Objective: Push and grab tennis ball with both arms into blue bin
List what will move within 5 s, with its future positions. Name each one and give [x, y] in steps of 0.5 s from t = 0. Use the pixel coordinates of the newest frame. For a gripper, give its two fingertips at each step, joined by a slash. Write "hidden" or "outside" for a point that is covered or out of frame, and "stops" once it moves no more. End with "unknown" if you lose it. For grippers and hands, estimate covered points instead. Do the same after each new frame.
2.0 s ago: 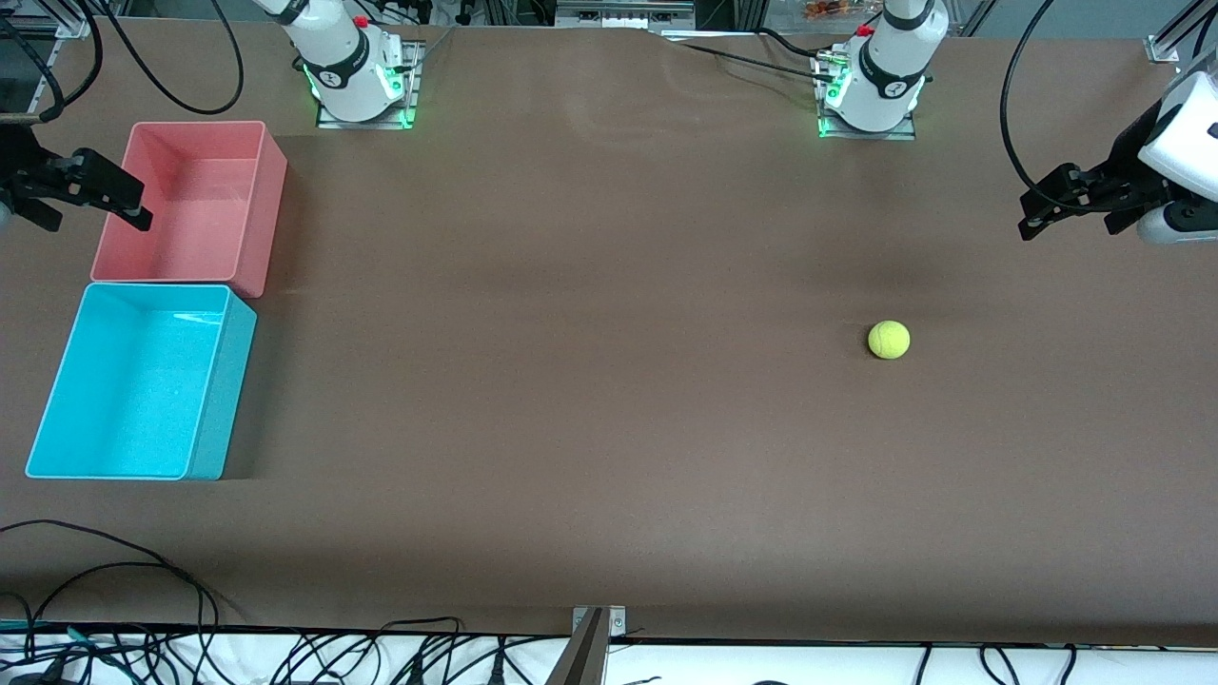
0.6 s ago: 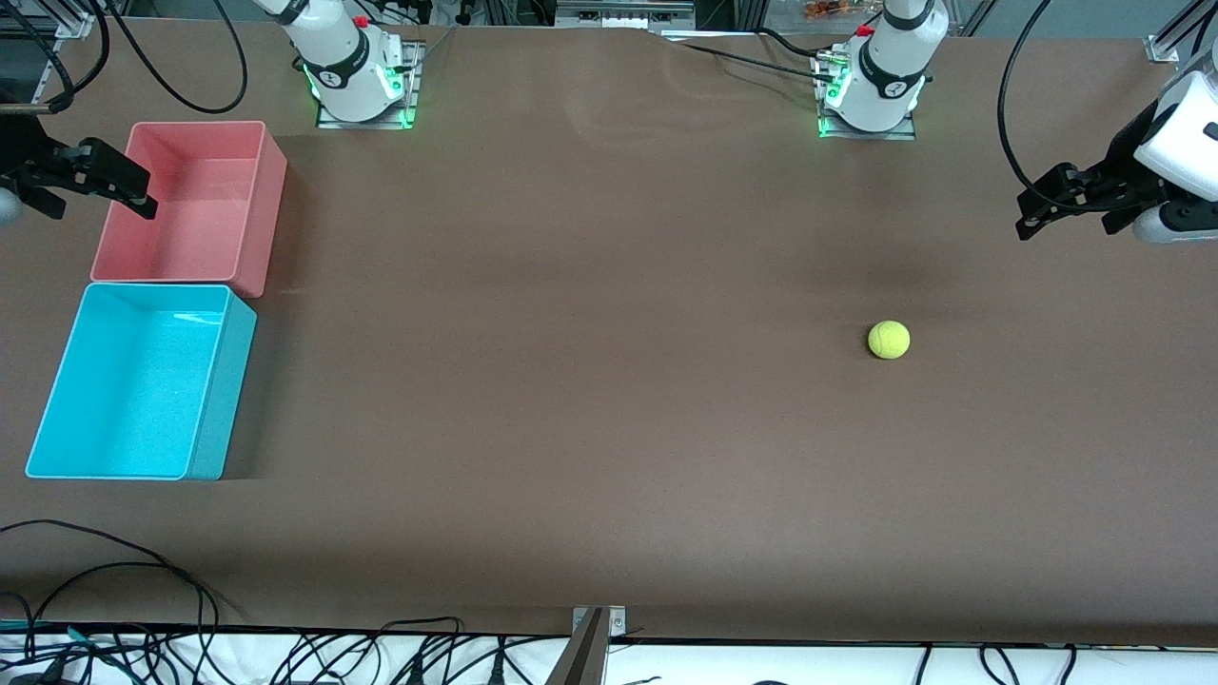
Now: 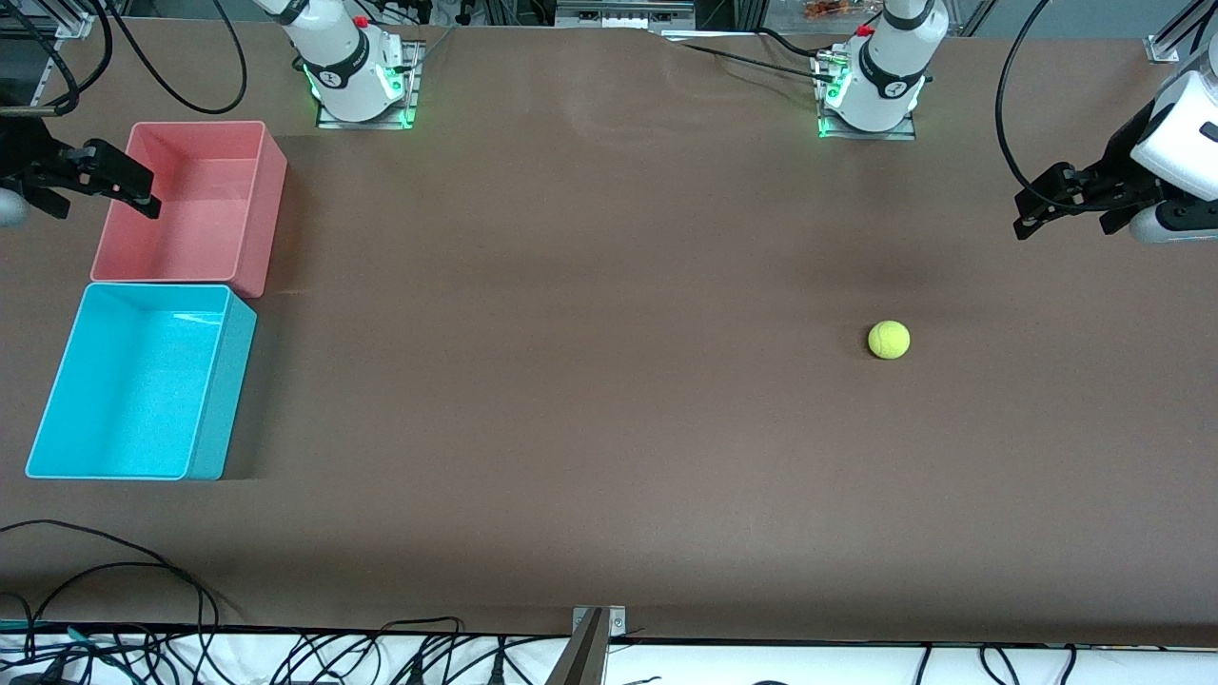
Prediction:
robot's left gripper: [1021, 230]/[1100, 226] [1021, 230]/[1100, 226] [1021, 230]/[1100, 226] [1021, 230]/[1100, 226] [1021, 230]/[1100, 226] [1021, 230]/[1100, 226] [1021, 230]/[1100, 226] [1021, 230]/[1100, 226] [1021, 230]/[1100, 226] [1011, 235]/[1089, 231] [983, 256]/[1056, 252]

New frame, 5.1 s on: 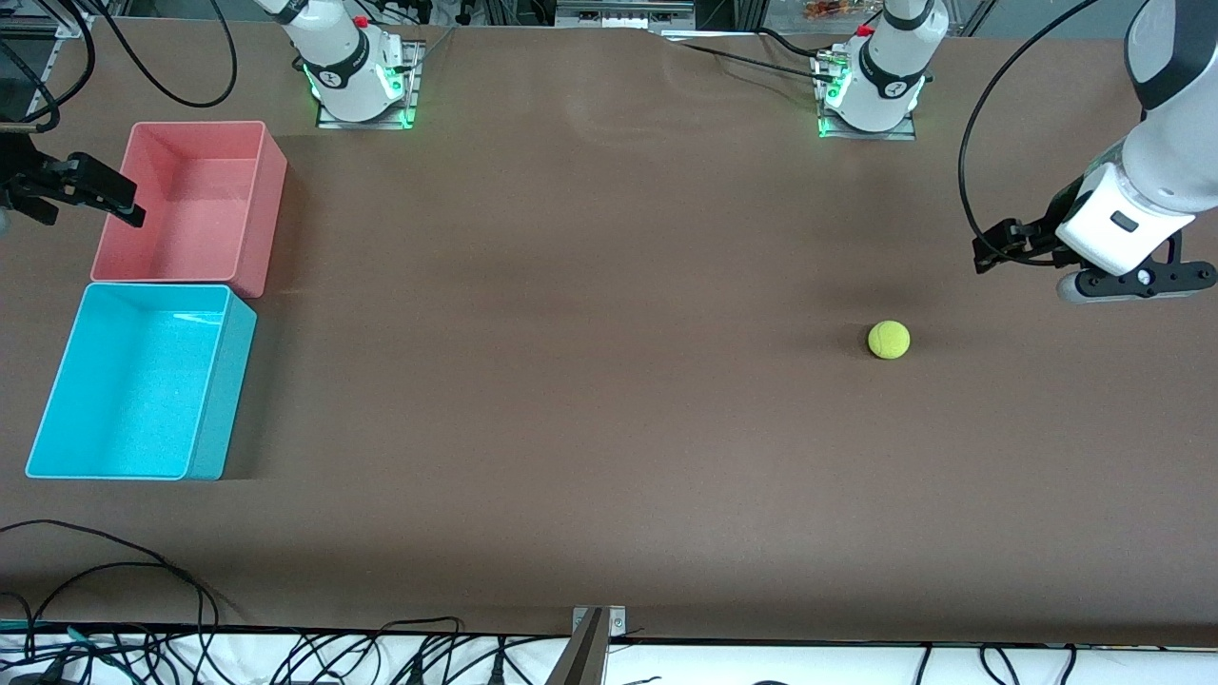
robot's left gripper: [980, 263]/[1052, 259] [965, 285]/[1033, 281] [945, 294]/[1009, 290] [931, 312]/[992, 308] [918, 328]/[976, 325] [907, 342]/[963, 339] [891, 346]/[944, 344] [880, 340]/[929, 337] [874, 331]/[911, 335] [859, 326]/[910, 336] [866, 331]/[901, 337]

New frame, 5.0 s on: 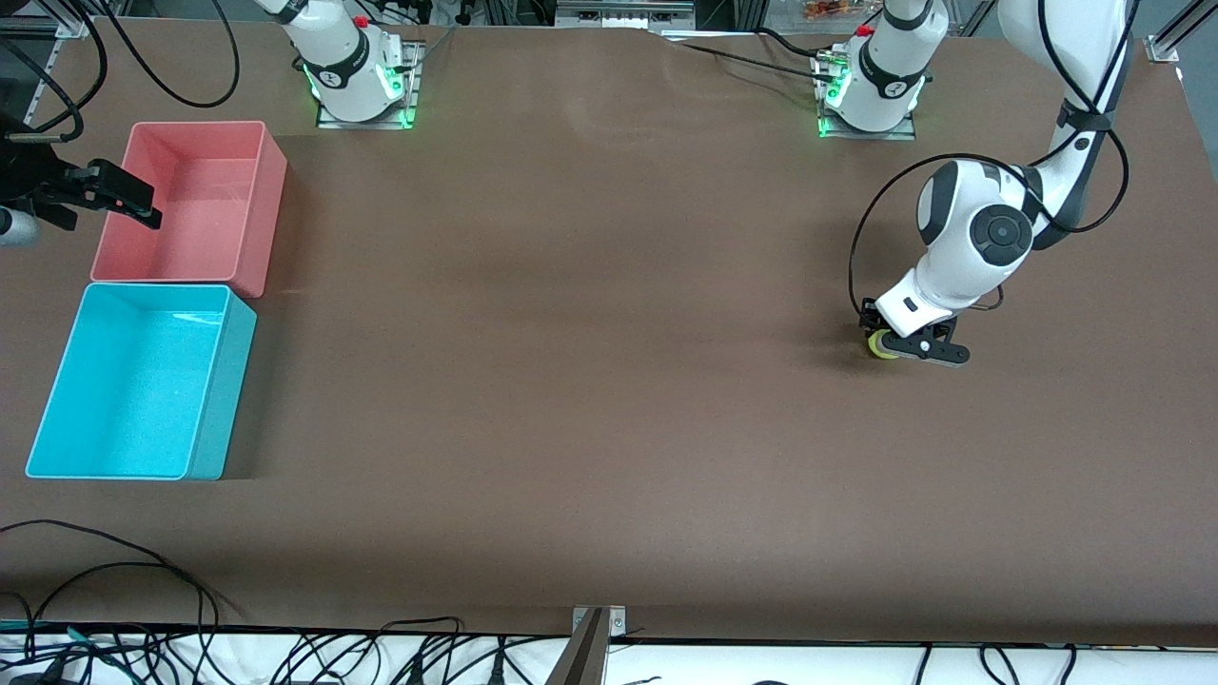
yellow tennis ball: [889, 339] [889, 339] [889, 339] [889, 339] [889, 339] [889, 339] [889, 339] [868, 337] [777, 327] [665, 314] [575, 300]
robot's left gripper: [868, 331]/[900, 338] [896, 342]/[897, 342] [921, 343]/[921, 344] [931, 342]/[931, 342] [929, 343]/[929, 343] [926, 345]/[926, 346] [920, 351]/[920, 352] [904, 353]/[904, 353] [824, 348]/[824, 348] [844, 354]/[845, 355] [857, 359]/[857, 359]
robot's right gripper: [76, 223]/[155, 222] [76, 222]/[154, 220] [82, 221]/[161, 219] [87, 216]/[165, 213] [89, 215]/[167, 213] [90, 215]/[168, 213] [92, 216]/[169, 213] [93, 216]/[170, 213] [93, 215]/[171, 213] [108, 220]/[183, 217] [176, 256]/[245, 250]

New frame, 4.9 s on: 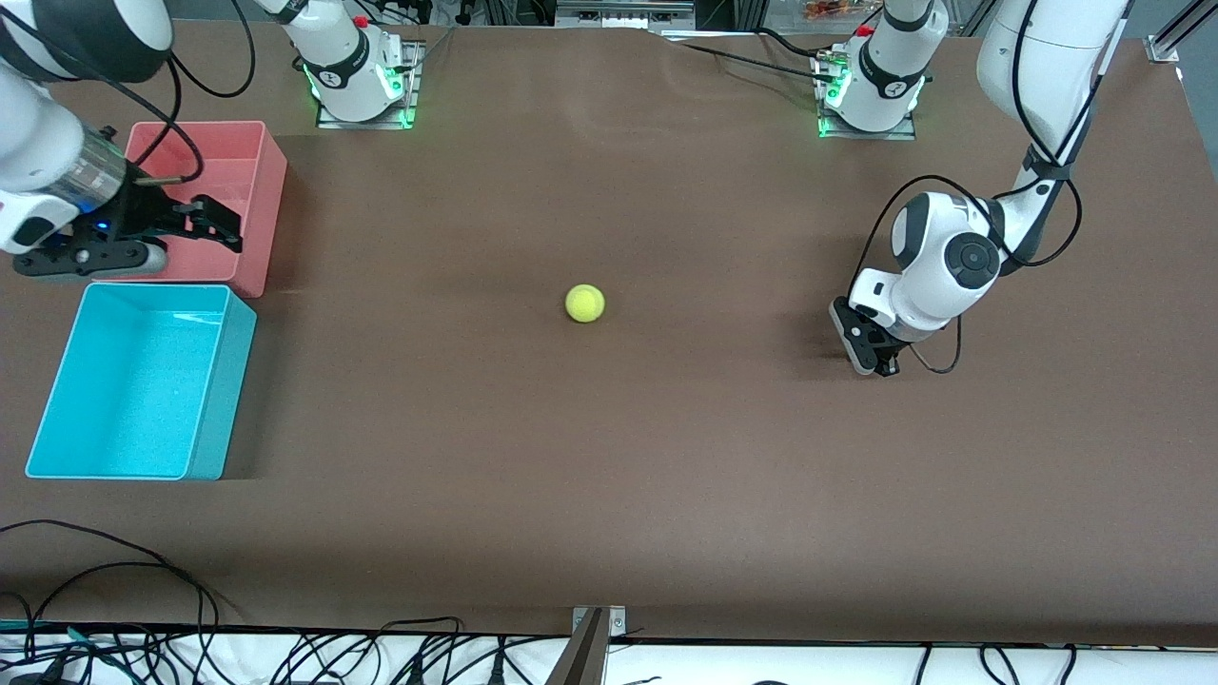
yellow tennis ball: [584, 303] [516, 281] [468, 265] [441, 245] [428, 236] [426, 239] [425, 243] [424, 245] [424, 245] [401, 248] [326, 256]
robot's left gripper: [855, 358]/[855, 358] [886, 366]/[893, 377] [894, 342]/[927, 380] [916, 338]/[959, 380] [942, 324]/[996, 362] [991, 300]/[1059, 331] [999, 269]/[1068, 296] [1039, 230]/[1116, 253] [1048, 222]/[1128, 240] [1060, 210]/[1143, 217] [1056, 214]/[1139, 221]
robot's right gripper: [168, 253]/[238, 247] [237, 284]/[302, 272] [266, 285]/[323, 263] [305, 279]/[353, 253] [359, 263]/[402, 236] [376, 252]/[417, 225] [390, 257]/[430, 232] [401, 265]/[440, 239] [412, 260]/[439, 243] [400, 264]/[429, 246] [307, 273]/[343, 254]

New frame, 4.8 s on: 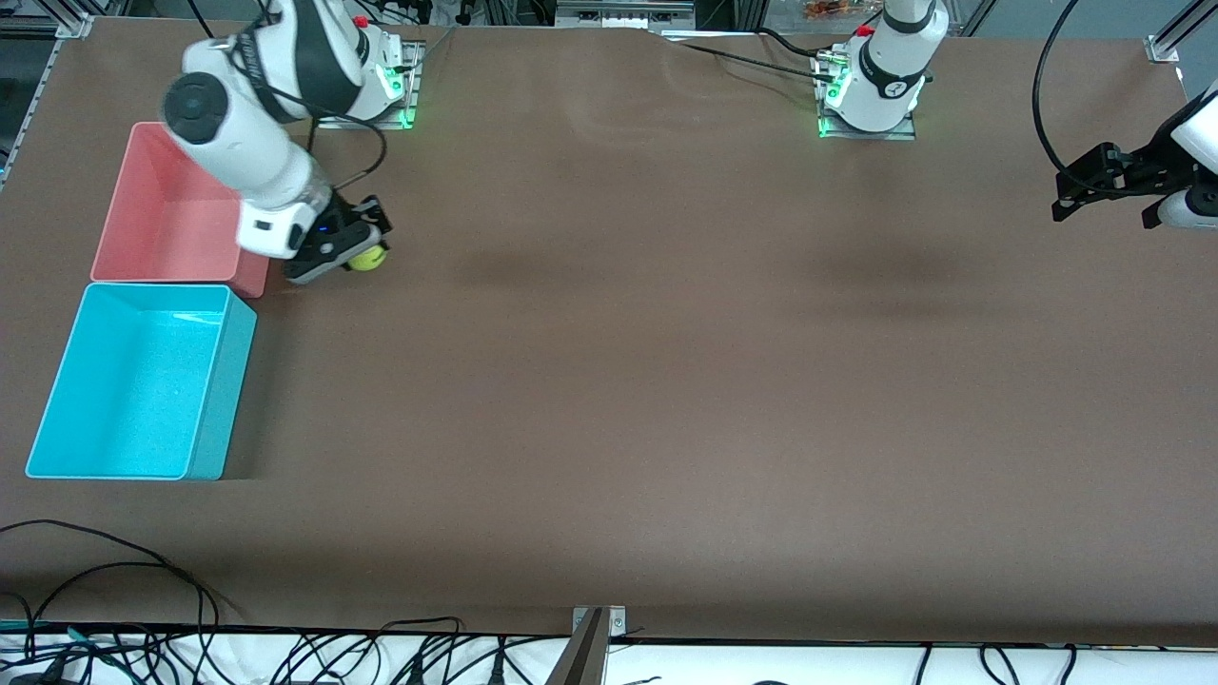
yellow tennis ball: [365, 251] [245, 266] [182, 288] [159, 309] [165, 331] [170, 353] stops
robot's right gripper: [348, 266]/[382, 248] [229, 283]/[265, 261] [168, 305]/[200, 278] [135, 332]/[162, 303] [160, 367]/[182, 338] [161, 375]/[184, 344] [119, 385]/[159, 340] [110, 349]/[162, 305] [112, 301]/[170, 258] [119, 263]/[189, 233] [87, 204]/[166, 193]

